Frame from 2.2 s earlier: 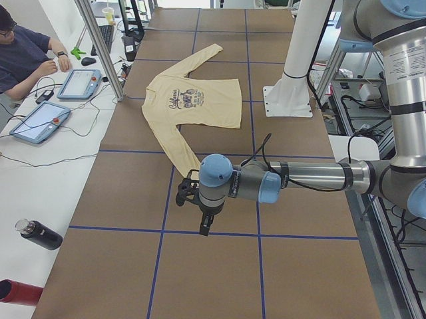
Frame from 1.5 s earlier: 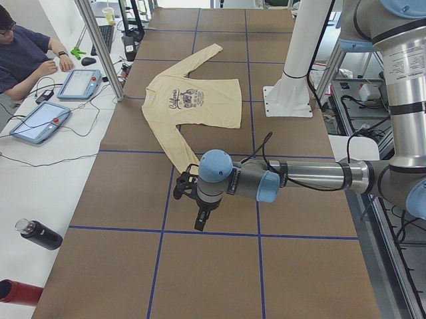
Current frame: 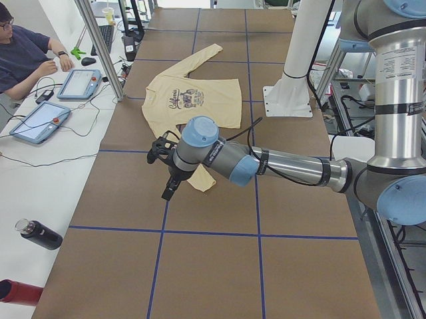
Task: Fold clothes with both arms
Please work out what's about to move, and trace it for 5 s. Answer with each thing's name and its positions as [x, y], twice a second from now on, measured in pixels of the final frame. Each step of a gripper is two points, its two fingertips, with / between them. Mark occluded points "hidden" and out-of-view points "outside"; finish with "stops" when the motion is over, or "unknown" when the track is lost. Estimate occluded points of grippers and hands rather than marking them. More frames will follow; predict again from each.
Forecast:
robot's left gripper: [166, 196]/[177, 176] [149, 181]/[162, 162] [149, 176]/[164, 158] [150, 175]/[164, 157] [152, 174]/[167, 157] stops
robot's right gripper: [216, 5]/outside [209, 2]/outside [209, 6]/[206, 1] [214, 22]/[212, 18] [216, 39]/[216, 33] [219, 48]/[218, 43] [220, 50]/[219, 45] [220, 50]/[220, 46] [220, 49]/[220, 47] [218, 47]/[218, 47] [203, 43]/[203, 42]

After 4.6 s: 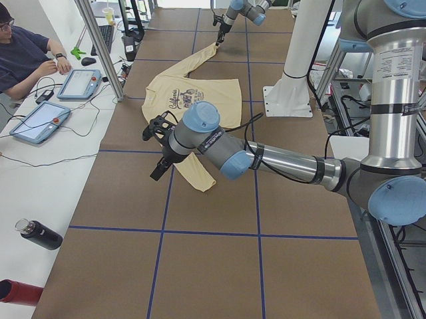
robot's left gripper: [154, 176]/[169, 158] [154, 177]/[169, 158] [155, 178]/[169, 159] [155, 179]/[169, 160] [155, 180]/[169, 161] [155, 180]/[169, 161] [154, 178]/[169, 160] [158, 165]/[174, 150] [176, 165]/[188, 150] [189, 171]/[197, 155] [195, 182]/[202, 167]
robot's right gripper: [217, 46]/[217, 46] [199, 43]/[199, 43] [179, 52]/[179, 52] [165, 73]/[165, 73] [165, 89]/[165, 88] [169, 98]/[170, 96] [165, 95]/[171, 86] [171, 73]/[176, 62] [189, 45]/[189, 36] [202, 25]/[199, 18] [211, 16]/[208, 10]

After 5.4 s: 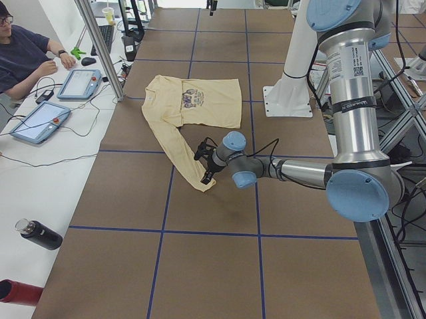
yellow long-sleeve shirt: [186, 113] [186, 113] [186, 113] [186, 113] [186, 113] [186, 111] [186, 109] [187, 106] [189, 103] stops
robot's left gripper: [202, 182]/[208, 170] [207, 182]/[211, 174] [210, 183]/[213, 176] [211, 182]/[213, 178] [211, 176]/[211, 176] [200, 157]/[200, 157] [183, 112]/[183, 112] [169, 76]/[169, 75] [171, 69]/[171, 69] [177, 68]/[177, 64] [181, 65]/[182, 55]

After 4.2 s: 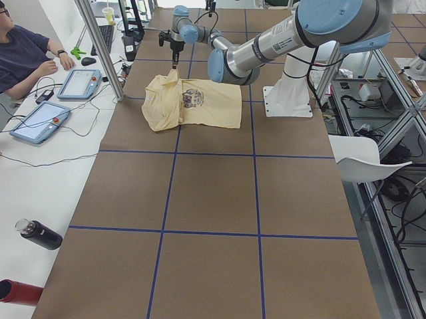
robot's left gripper: [174, 69]/[174, 69] [178, 66]/[178, 59] [183, 70]/[186, 60] [194, 97]/[200, 86] [214, 115]/[217, 102] [234, 121]/[232, 109] [239, 127]/[236, 117] [238, 128]/[237, 121] [238, 128]/[237, 123] stops
robot's right gripper: [210, 17]/[207, 11] [210, 17]/[207, 11] [206, 21]/[204, 15] [209, 40]/[209, 34] [221, 62]/[221, 55] [224, 67]/[226, 60] [225, 69]/[226, 62] [228, 72]/[229, 64] stops

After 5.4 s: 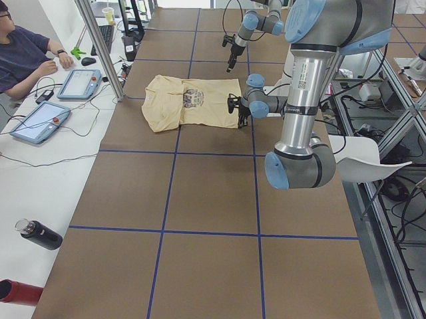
yellow long-sleeve shirt: [189, 103] [189, 103] [189, 103] [189, 103] [189, 103] [189, 102] [189, 102] [189, 101] [204, 96] [213, 96] [213, 100]
robot's left gripper: [239, 128]/[239, 125] [240, 127]/[240, 126] [240, 125]/[240, 125] [240, 125]/[240, 125] [240, 125]/[240, 125] [240, 124]/[240, 124] [240, 123]/[240, 123] [241, 120]/[241, 120] [252, 99]/[252, 98] [271, 85]/[271, 85] [247, 99]/[247, 98]
robot's right gripper: [228, 72]/[229, 64] [229, 73]/[230, 65] [231, 78]/[232, 71] [234, 81]/[234, 77] [236, 81]/[236, 78] [236, 81]/[236, 78] [236, 81]/[236, 79] [236, 78]/[236, 78] [247, 58]/[247, 58] [262, 42]/[262, 42] [234, 56]/[234, 56]

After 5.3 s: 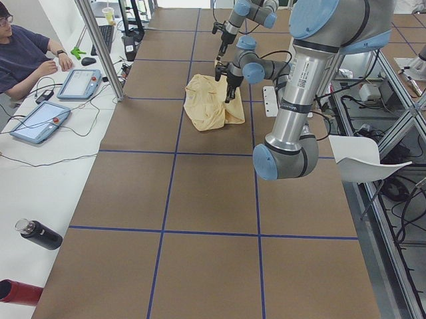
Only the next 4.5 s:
robot's left gripper: [227, 103]/[227, 103] [208, 102]/[208, 102] [198, 115]/[198, 115] [196, 118]/[196, 118] [197, 114]/[199, 106] [218, 124]/[220, 111] [228, 127]/[229, 116] [231, 124]/[231, 119] [233, 123]/[233, 118] [236, 121]/[236, 120]
robot's right gripper: [218, 60]/[218, 60] [206, 59]/[206, 59] [201, 65]/[201, 65] [196, 70]/[196, 69] [193, 67]/[194, 62] [198, 61]/[197, 54] [199, 58]/[198, 51] stops

